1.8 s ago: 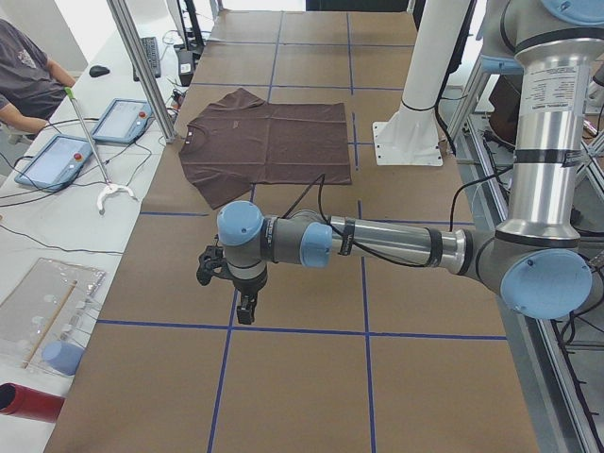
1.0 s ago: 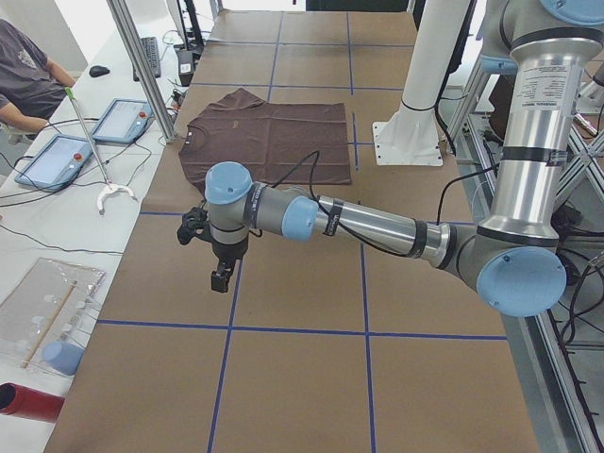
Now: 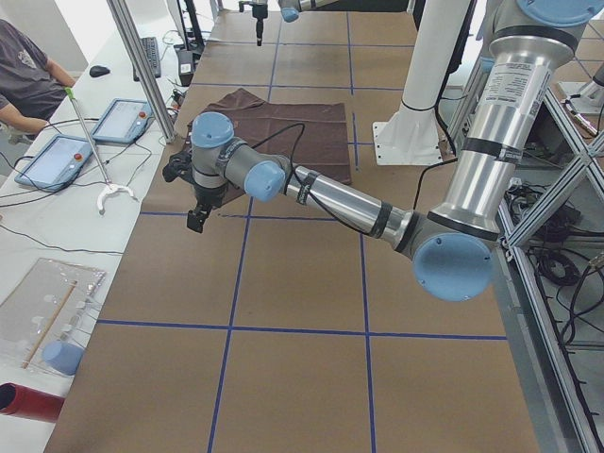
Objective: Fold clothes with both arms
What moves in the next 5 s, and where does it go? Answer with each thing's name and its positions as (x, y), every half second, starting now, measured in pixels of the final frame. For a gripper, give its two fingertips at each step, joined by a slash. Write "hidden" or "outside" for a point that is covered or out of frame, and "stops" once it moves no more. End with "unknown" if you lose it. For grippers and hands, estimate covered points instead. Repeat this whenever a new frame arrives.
robot's left gripper: (199, 231)/(217, 208) (200, 223)/(217, 201) (200, 223)/(216, 201) (200, 223)/(216, 201) (200, 223)/(216, 201) (200, 222)/(216, 200) (198, 219)/(214, 197) (197, 219)/(214, 197) (196, 218)/(213, 196) (193, 217)/(209, 195) (198, 206)/(206, 183)
robot's right gripper: (261, 47)/(261, 42) (242, 76)/(246, 69) (237, 89)/(241, 80) (239, 92)/(241, 83) (240, 94)/(242, 87) (241, 93)/(242, 89) (239, 91)/(239, 91) (227, 95)/(227, 95) (230, 114)/(230, 114) (232, 119)/(231, 113) (240, 99)/(242, 88)

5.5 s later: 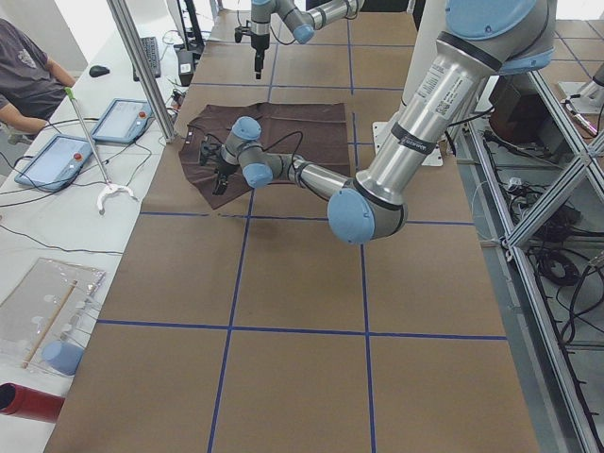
robot's left gripper: (215, 193)/(217, 174) (212, 203)/(213, 185) (207, 210)/(209, 192) (209, 211)/(211, 193) (212, 211)/(214, 194) (212, 207)/(213, 199) (213, 195)/(213, 195) (212, 151)/(212, 150) (222, 141)/(221, 139) (230, 141)/(230, 123) (255, 147)/(258, 128)
robot's right gripper: (259, 80)/(261, 70) (262, 81)/(264, 72) (265, 83)/(266, 76) (264, 81)/(266, 73) (264, 78)/(265, 69) (263, 78)/(265, 69) (263, 77)/(265, 69) (263, 77)/(265, 68) (263, 76)/(265, 68) (264, 76)/(266, 67) (293, 80)/(296, 72)

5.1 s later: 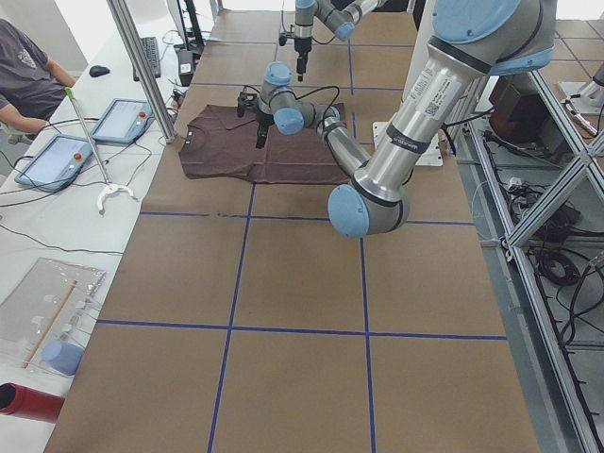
robot's left gripper: (258, 148)/(261, 129) (264, 147)/(268, 127) (265, 146)/(268, 127) (265, 147)/(268, 128) (265, 148)/(268, 129) (265, 149)/(268, 130) (264, 150)/(268, 131) (273, 155)/(274, 135) (327, 162)/(320, 144) (346, 180)/(337, 163) (354, 188)/(344, 173)
robot's right gripper: (301, 82)/(304, 74) (336, 99)/(338, 89) (344, 108)/(345, 97) (344, 109)/(345, 98) (343, 109)/(344, 99) (343, 109)/(344, 102) (342, 104)/(342, 104) (340, 104)/(340, 104) (337, 100)/(337, 100) stops

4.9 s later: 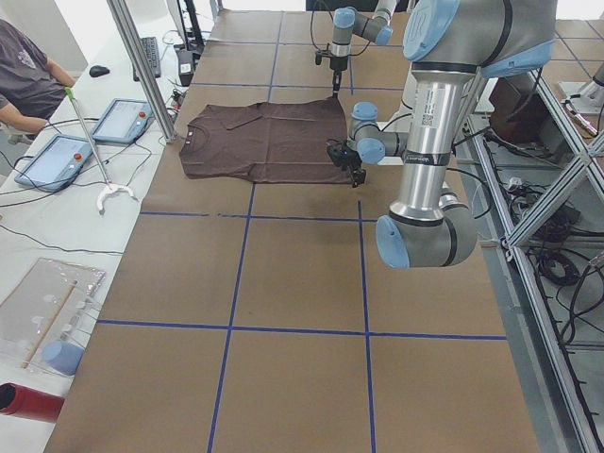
dark brown T-shirt: (268, 142) (268, 142) (269, 142) (277, 143) (285, 144) (284, 146) (277, 149) (267, 150) (257, 150) stops
robot's left gripper: (354, 187)/(344, 172) (353, 188)/(345, 175) (349, 182)/(348, 180) (349, 176)/(348, 175) (364, 161)/(363, 161) (375, 152)/(375, 152) (334, 147)/(334, 146) (277, 153)/(277, 152) (261, 164)/(261, 164) (242, 172)/(242, 171) (224, 169)/(224, 168)
robot's right gripper: (335, 98)/(335, 98) (335, 98)/(335, 98) (334, 97)/(334, 97) (334, 97)/(334, 97) (346, 89)/(346, 89) (353, 85)/(353, 85) (323, 84)/(323, 83) (279, 81)/(279, 80) (252, 86)/(253, 86) (244, 87)/(244, 87) (236, 91)/(236, 91)

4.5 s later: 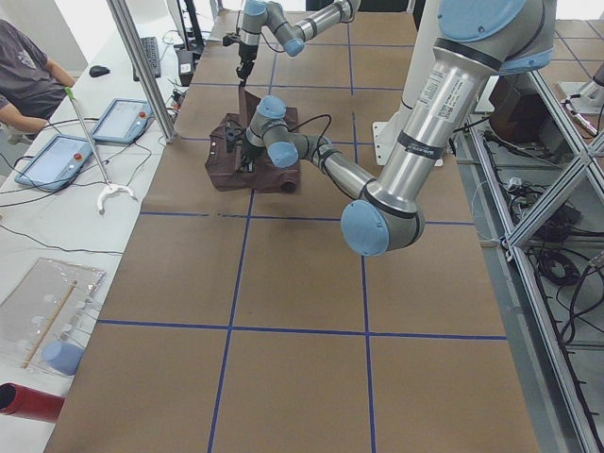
dark brown T-shirt: (254, 150) (253, 150) (252, 151) (251, 151) (251, 151) (251, 153) (251, 153) (251, 153) (253, 151) (262, 147) (297, 129)
robot's left gripper: (240, 172)/(240, 171) (223, 169)/(223, 169) (218, 172)/(218, 171) (218, 171)/(218, 170) (218, 169)/(218, 168) (220, 175)/(217, 159) (222, 171)/(219, 151) stops
robot's right gripper: (243, 87)/(243, 87) (235, 91)/(235, 91) (230, 90)/(230, 90) (230, 91)/(230, 91) (231, 93)/(232, 93) (231, 94)/(238, 89) (264, 105)/(270, 99) (281, 114)/(286, 107) (286, 114)/(287, 112) (301, 107)/(301, 107) (353, 92)/(353, 92)

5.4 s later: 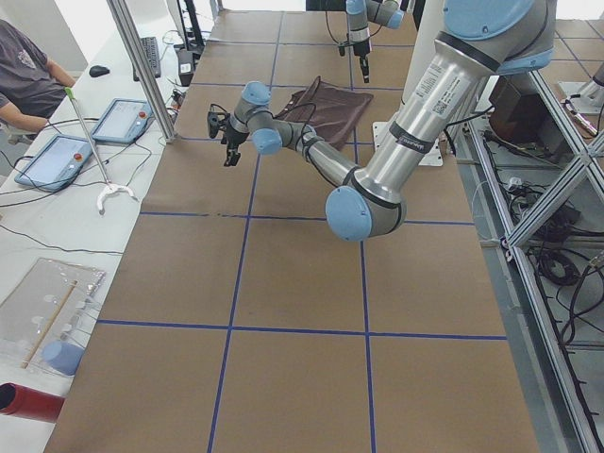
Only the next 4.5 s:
dark brown T-shirt: (322, 117) (321, 117) (320, 118) (320, 118) (318, 120) (313, 125) (309, 129) (301, 134) (288, 139) (277, 143)
robot's left gripper: (227, 166)/(224, 145) (285, 163)/(277, 144) (334, 162)/(323, 147) (339, 163)/(328, 150) (336, 163)/(329, 154) (331, 159)/(330, 159) (312, 161)/(312, 161) (256, 165)/(256, 165) (223, 158)/(223, 158) (214, 160)/(214, 150)
robot's right gripper: (367, 84)/(366, 82) (343, 73)/(344, 69) (332, 69)/(333, 65) (330, 68)/(332, 64) (329, 68)/(331, 64) (329, 67)/(331, 63) (329, 67)/(331, 63) (328, 67)/(330, 63) stops

